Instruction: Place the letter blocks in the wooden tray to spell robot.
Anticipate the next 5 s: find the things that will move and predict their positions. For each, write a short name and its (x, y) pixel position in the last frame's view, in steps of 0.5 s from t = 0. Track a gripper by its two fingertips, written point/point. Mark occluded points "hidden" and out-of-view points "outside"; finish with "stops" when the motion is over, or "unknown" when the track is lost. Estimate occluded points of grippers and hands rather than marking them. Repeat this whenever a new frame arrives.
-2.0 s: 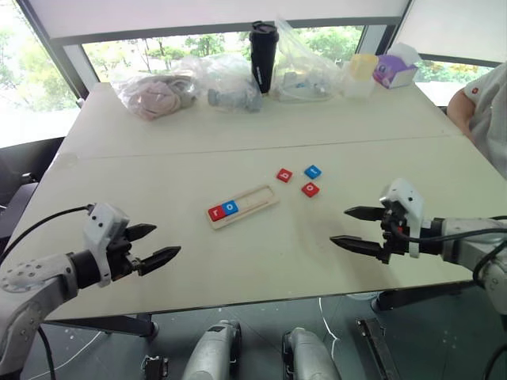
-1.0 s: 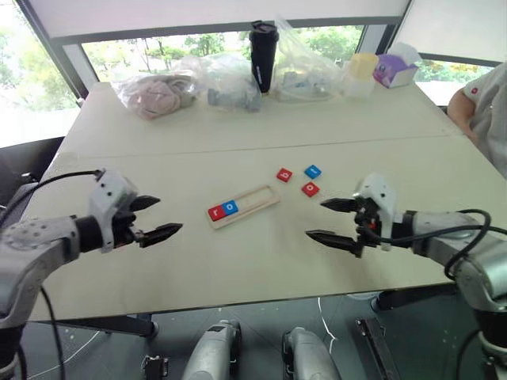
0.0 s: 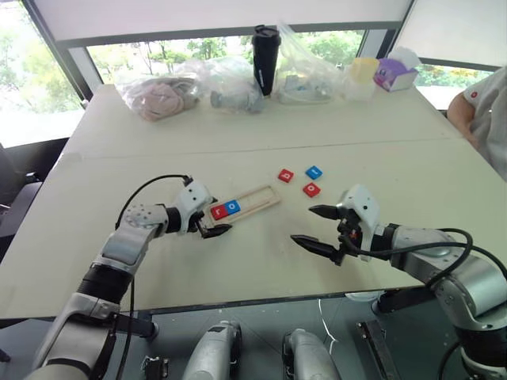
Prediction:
wooden tray: (245, 207) (245, 207) (238, 227) (243, 228) (237, 228) stops
red r block: (219, 212) (219, 212) (212, 222) (217, 223) (211, 225) stops
blue o block: (232, 207) (232, 207) (229, 223) (233, 224) (226, 225) stops
red b block: (285, 175) (285, 175) (285, 175) (285, 175) (278, 173) (278, 174) (279, 177) (310, 186) (325, 206) (320, 223) (319, 223)
left gripper: (219, 200)/(233, 226) (220, 202)/(233, 225) (219, 211)/(216, 240) (224, 211)/(221, 243) (199, 197)/(204, 227) (175, 192)/(194, 217) (174, 191)/(196, 216) (195, 192)/(213, 222) (208, 193)/(225, 223) (210, 195)/(226, 225) (209, 199)/(222, 232)
right gripper: (308, 209)/(290, 236) (310, 206)/(292, 233) (318, 191)/(296, 215) (319, 193)/(297, 217) (311, 169)/(289, 190) (285, 166)/(269, 185) (287, 171)/(275, 184) (320, 184)/(305, 192) (333, 207)/(318, 211) (331, 216)/(316, 226) (336, 197)/(322, 226)

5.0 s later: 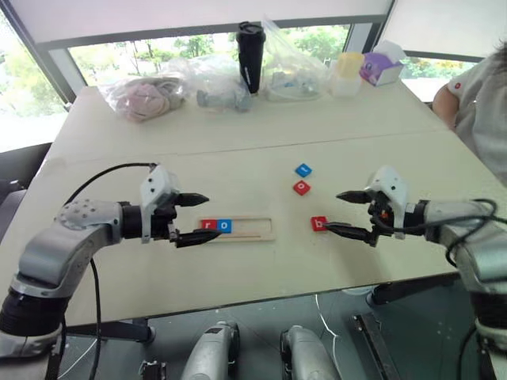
red b block: (319, 223) (320, 223) (321, 222) (305, 219) (277, 220) (250, 221) (239, 222) (240, 222) (238, 222) (235, 228) (235, 228)
left gripper: (209, 199)/(222, 232) (204, 196)/(216, 231) (199, 197)/(213, 231) (195, 201)/(209, 234) (192, 208)/(207, 239) (190, 214)/(205, 244) (191, 217)/(206, 246) (191, 217)/(206, 246) (193, 211)/(208, 241) (193, 213)/(208, 242) (201, 192)/(219, 220)
right gripper: (336, 197)/(322, 226) (329, 205)/(323, 229) (324, 211)/(320, 229) (307, 211)/(304, 227) (279, 212)/(276, 228) (251, 213)/(249, 229) (239, 212)/(238, 231) (239, 196)/(234, 227) (252, 177)/(243, 205) (243, 190)/(238, 219) (299, 179)/(283, 197)

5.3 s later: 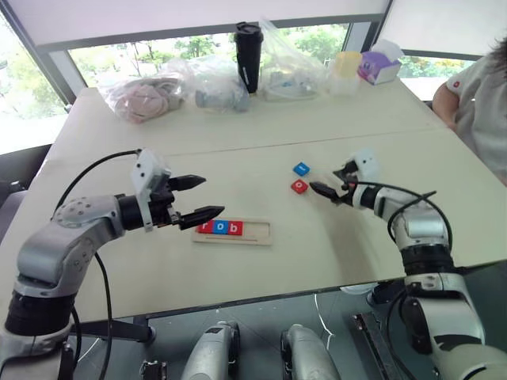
red o block: (299, 187) (299, 187) (315, 182) (321, 194) (308, 227) (310, 233) (311, 239) (288, 233) (264, 227) (251, 224) (253, 226)
left gripper: (207, 180)/(225, 207) (208, 179)/(227, 207) (208, 180)/(226, 209) (214, 182)/(232, 210) (225, 183)/(241, 212) (223, 197)/(234, 231) (221, 218)/(227, 260) (209, 215)/(217, 254) (197, 212)/(206, 248) (191, 211)/(203, 244) (195, 210)/(207, 243)
right gripper: (333, 173)/(309, 184) (317, 179)/(297, 189) (324, 178)/(307, 185) (330, 193)/(314, 196) (318, 224)/(303, 230) (321, 224)/(313, 245) (321, 222)/(318, 255) (295, 219)/(292, 246) (269, 216)/(266, 237) (254, 215)/(252, 233) (257, 217)/(256, 236)

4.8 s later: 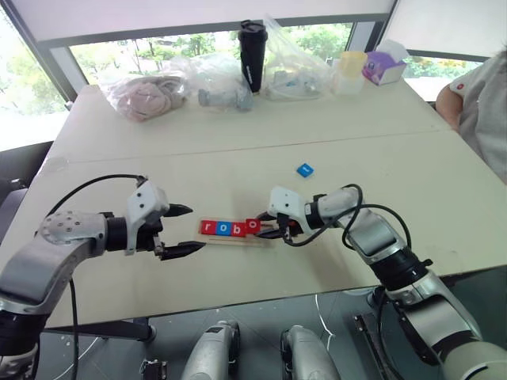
blue t block: (305, 170) (305, 170) (304, 170) (304, 170) (304, 170) (304, 170) (303, 170) (303, 170) (305, 187) (310, 207) (313, 224)
left gripper: (193, 211)/(206, 244) (196, 209)/(209, 243) (197, 208)/(210, 242) (198, 207)/(211, 241) (200, 207)/(213, 240) (202, 206)/(215, 239) (203, 188)/(219, 219) (204, 169)/(224, 199) (211, 173)/(230, 202) (219, 177)/(237, 206) (224, 182)/(240, 211)
right gripper: (256, 217)/(254, 235) (262, 208)/(258, 230) (271, 190)/(263, 217) (267, 192)/(258, 220) (264, 192)/(255, 222) (261, 195)/(251, 225) (284, 177)/(271, 199) (307, 159)/(290, 173) (311, 181)/(294, 191) (318, 204)/(298, 211) (328, 214)/(305, 221)

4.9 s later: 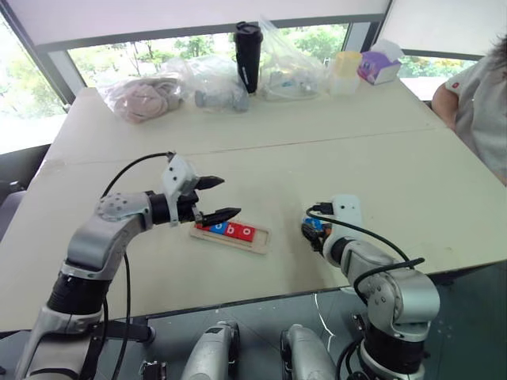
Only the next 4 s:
blue t block: (313, 224) (315, 226) (316, 226) (308, 227) (274, 239) (270, 239) (269, 237) stops
left gripper: (225, 180)/(242, 209) (220, 190)/(234, 223) (222, 209)/(229, 249) (216, 214)/(225, 252) (204, 212)/(214, 248) (205, 212)/(216, 248) (210, 212)/(220, 248) stops
right gripper: (323, 222)/(302, 226) (340, 192)/(316, 212) (323, 209)/(317, 235) (310, 219)/(308, 236) (278, 231)/(274, 249) (274, 231)/(270, 249) (273, 229)/(269, 246) (270, 224)/(262, 251) (265, 217)/(254, 248)

